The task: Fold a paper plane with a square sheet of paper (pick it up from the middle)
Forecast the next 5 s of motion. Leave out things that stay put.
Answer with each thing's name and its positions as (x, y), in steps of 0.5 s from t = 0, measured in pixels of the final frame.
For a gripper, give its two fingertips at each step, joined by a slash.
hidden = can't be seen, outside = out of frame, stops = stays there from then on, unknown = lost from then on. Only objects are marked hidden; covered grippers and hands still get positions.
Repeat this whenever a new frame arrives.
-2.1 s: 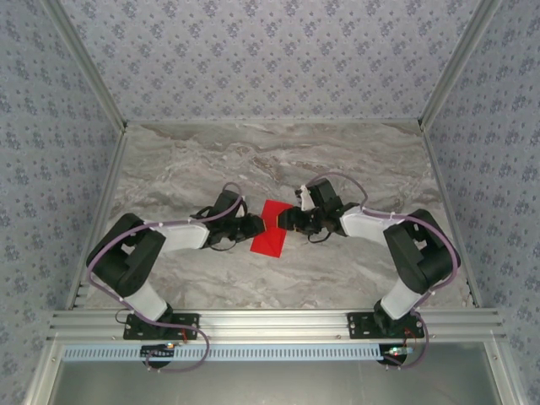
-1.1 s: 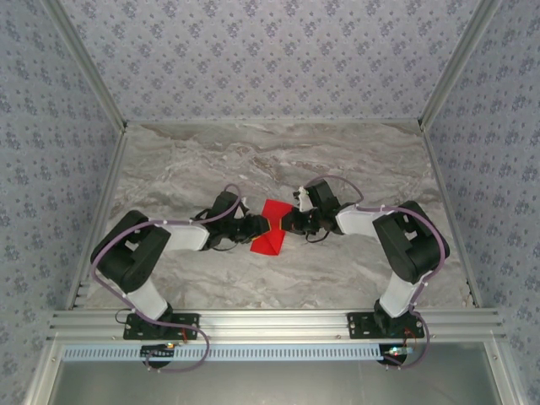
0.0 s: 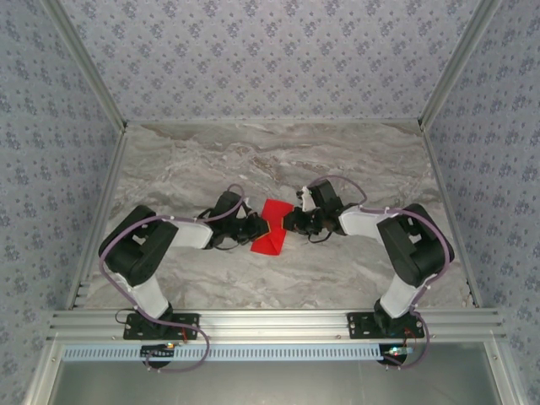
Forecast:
red paper sheet: (273, 227) (258, 211) (215, 197) (237, 210) (250, 215) (255, 219) (257, 221) (257, 222) (261, 225) (265, 229) (269, 232)
robot's left gripper: (269, 231)/(270, 230) (259, 209)/(259, 209) (215, 190)/(215, 190) (239, 218)/(239, 218) (258, 226)/(266, 230) (266, 214)/(286, 217) (202, 215)/(230, 205) (186, 235)/(210, 218) (191, 237)/(215, 220) (212, 230)/(232, 216) (254, 227)/(263, 223)
robot's right gripper: (282, 226)/(285, 227) (301, 203)/(325, 207) (321, 203)/(348, 211) (329, 206)/(356, 216) (333, 209)/(359, 222) (331, 212)/(356, 225) (274, 211)/(299, 213) (235, 219)/(255, 219) (240, 226)/(259, 226) (255, 222)/(273, 225) (282, 232)/(299, 238)

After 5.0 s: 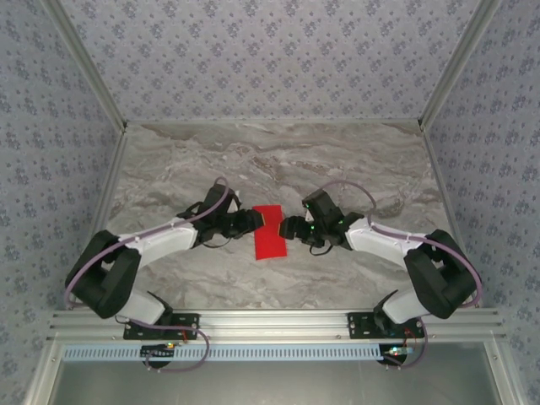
robot's left gripper: (254, 228)/(263, 223) (258, 232)/(262, 230) (257, 234)/(261, 232) (257, 234)/(261, 233) (257, 234)/(261, 233) (261, 216)/(264, 215) (255, 219)/(257, 218) (258, 222)/(260, 221) stops
robot's right gripper: (282, 232)/(299, 237) (282, 241)/(294, 246) (280, 246)/(291, 250) (278, 249)/(288, 252) (279, 251)/(284, 253) (280, 246)/(280, 247) (279, 245)/(280, 246) (271, 238)/(272, 239) (267, 234)/(267, 235) stops

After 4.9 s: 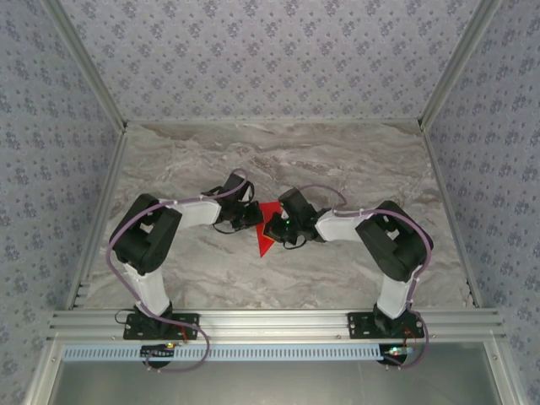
robot's left gripper: (260, 222)/(261, 221) (260, 222)/(261, 221) (260, 222)/(261, 222) (260, 222)/(261, 221) (249, 216)/(252, 214) (245, 217)/(248, 215) (257, 219)/(260, 218) (259, 219)/(260, 218) (259, 219)/(260, 218) (260, 219)/(261, 219) (262, 233)/(262, 233)

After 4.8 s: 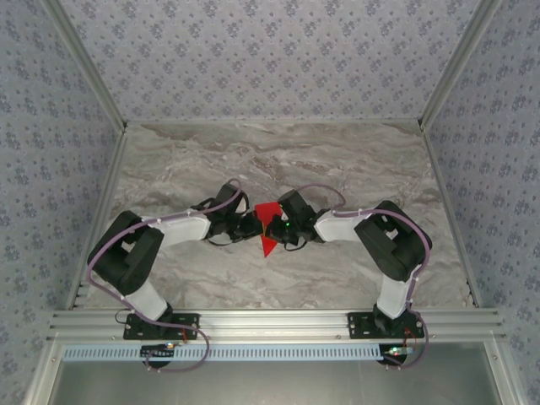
robot's right gripper: (267, 236)/(267, 236) (267, 236)/(267, 236) (267, 235)/(267, 236) (267, 235)/(268, 235) (267, 235)/(268, 235) (273, 230)/(274, 230) (281, 231)/(281, 231) (279, 229)/(280, 229) (281, 232)/(281, 232) (286, 224)/(286, 224) (286, 227)/(286, 227)

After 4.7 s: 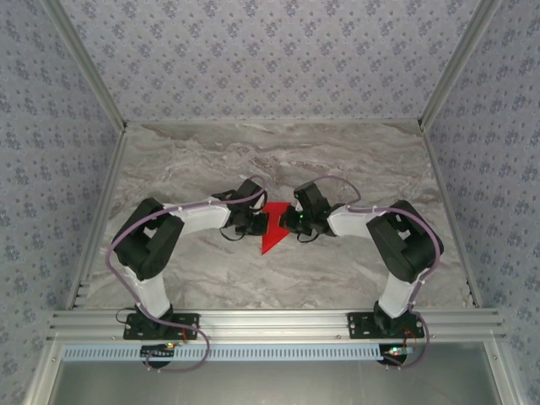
robot's left gripper: (263, 230)/(263, 230) (264, 228)/(265, 228) (265, 227)/(265, 227) (265, 226)/(266, 227) (265, 222)/(267, 222) (272, 238)/(273, 238) (269, 236)/(269, 236) (265, 236)/(266, 236) (253, 241)/(253, 240) (256, 229)/(256, 229) (261, 236)/(261, 236)
robot's right gripper: (280, 224)/(281, 224) (296, 228)/(296, 228) (289, 228)/(290, 228) (284, 222)/(284, 223) (283, 228)/(283, 229) stops

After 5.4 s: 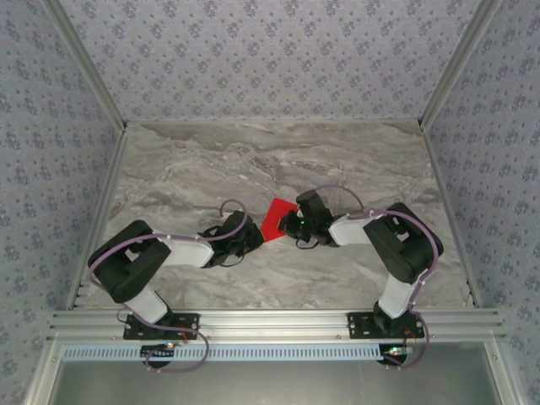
robot's left gripper: (260, 238)/(260, 238) (260, 238)/(260, 238) (260, 238)/(260, 238) (261, 238)/(261, 238) (261, 238)/(261, 237) (267, 234)/(267, 234) (268, 235)/(268, 235) (268, 235)/(268, 235) (255, 241)/(256, 241) (233, 224)/(244, 217) (210, 236)/(232, 223)
robot's right gripper: (279, 227)/(279, 227) (271, 235)/(272, 236) (281, 232)/(281, 232) (289, 224)/(289, 224) (276, 227)/(276, 227) (276, 227)/(276, 228) (276, 227)/(276, 228) (276, 227)/(277, 227) (277, 228)/(277, 228) (282, 224)/(282, 225) (266, 231)/(268, 231)

